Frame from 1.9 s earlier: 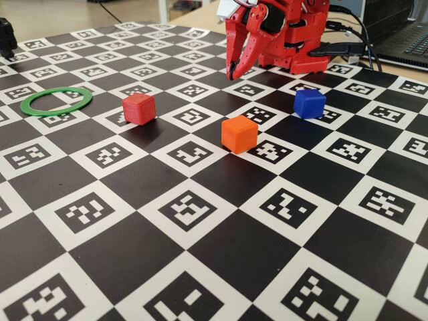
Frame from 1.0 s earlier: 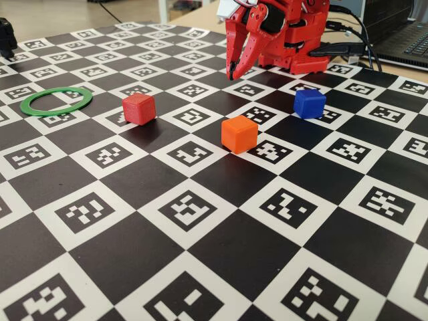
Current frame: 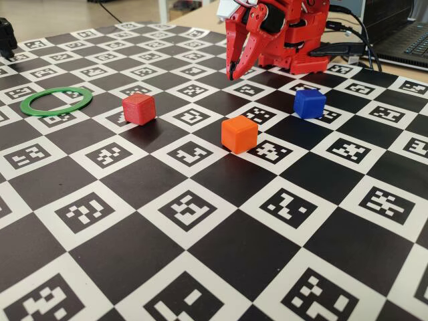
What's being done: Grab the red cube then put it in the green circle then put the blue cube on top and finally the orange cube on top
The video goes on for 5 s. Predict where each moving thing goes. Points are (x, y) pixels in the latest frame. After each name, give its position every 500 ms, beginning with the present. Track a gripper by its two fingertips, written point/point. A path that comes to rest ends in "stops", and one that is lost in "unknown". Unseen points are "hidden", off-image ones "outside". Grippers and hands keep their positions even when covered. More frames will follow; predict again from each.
red robot gripper: (234, 79)/(229, 80) (234, 79)/(229, 80) (234, 79)/(229, 80) (236, 79)/(231, 80) (232, 43)/(229, 43) (218, 13)/(221, 10) outside (103, 29)/(149, 25) (106, 81)/(147, 70) (116, 106)/(154, 91) (119, 123)/(157, 106)

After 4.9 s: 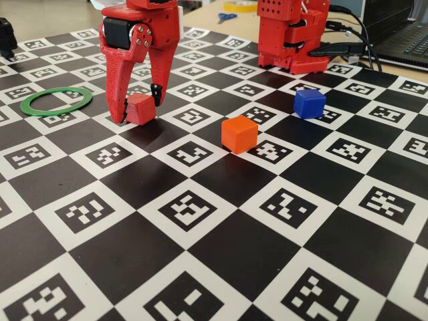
red cube: (139, 109) (139, 109) (142, 108) (131, 88) (110, 55) (86, 48) (68, 74) (60, 84) (59, 87) (59, 90) (59, 91)
red robot gripper: (120, 123)/(157, 106) (118, 124)/(155, 108) (129, 121)/(155, 107) (120, 99)/(143, 88) (98, 65)/(123, 57) (73, 57)/(101, 51) (53, 83)/(82, 77) (46, 92)/(75, 87) (38, 93)/(75, 89) (30, 94)/(76, 90) (31, 92)/(82, 88)

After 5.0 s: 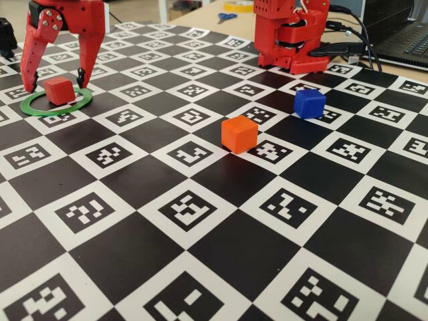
red robot gripper: (31, 92)/(82, 88) (28, 23)/(85, 29) (94, 7)/(142, 9) (156, 9)/(197, 0) (257, 30)/(267, 16) (294, 65)/(289, 48) (324, 96)/(305, 76) (323, 113)/(305, 91) (321, 125)/(305, 102) (316, 122)/(305, 103) (311, 115)/(304, 97)

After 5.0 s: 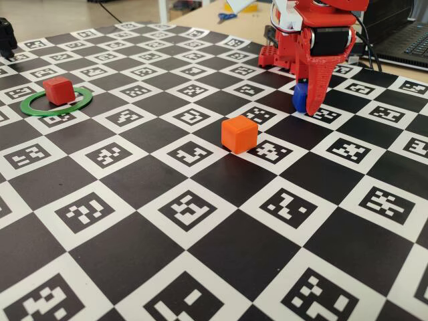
blue cube: (308, 98) (261, 64) (203, 43) (133, 48) (86, 58) (63, 63) (58, 65) (59, 67) stops
red robot gripper: (311, 115)/(304, 97) (260, 81)/(264, 64) (194, 59)/(211, 44) (118, 62)/(144, 51) (70, 70)/(99, 63) (47, 73)/(76, 67) (41, 74)/(71, 70) (42, 77)/(72, 72) (33, 79)/(73, 75) (25, 75)/(80, 74) (26, 41)/(91, 46)

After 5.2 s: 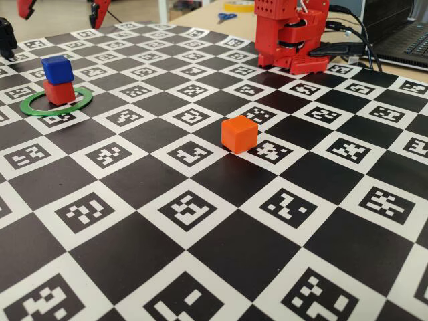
orange cube: (239, 134) (239, 134) (239, 134) (239, 134) (239, 134) (239, 134) (239, 134) (241, 134) (243, 130) (219, 103) (161, 56)
red robot gripper: (26, 19)/(95, 29) (114, 26)/(169, 25) (198, 49)/(240, 42) (240, 81)/(280, 71) (232, 112)/(273, 100) (223, 129)/(262, 117) (223, 142)/(260, 127) (225, 146)/(258, 132) (229, 141)/(255, 126) (207, 114)/(230, 98) (149, 65)/(172, 50)

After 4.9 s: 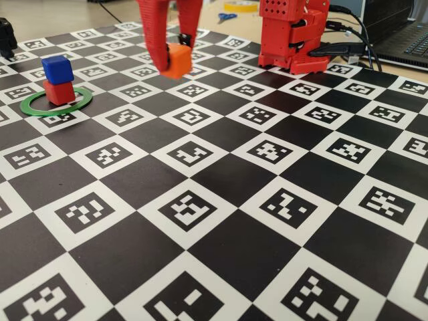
orange cube: (175, 61) (105, 35) (76, 34) (64, 37) (56, 41) (55, 44) (54, 47) stops
red robot gripper: (164, 71)/(185, 54) (90, 41)/(118, 35) (60, 39)/(90, 36) (47, 41)/(78, 41) (35, 42)/(71, 44) (25, 40)/(70, 44) (15, 38)/(69, 45) (55, 36)/(97, 41) (107, 33)/(132, 36) (155, 36)/(165, 36) (187, 60)/(188, 60)

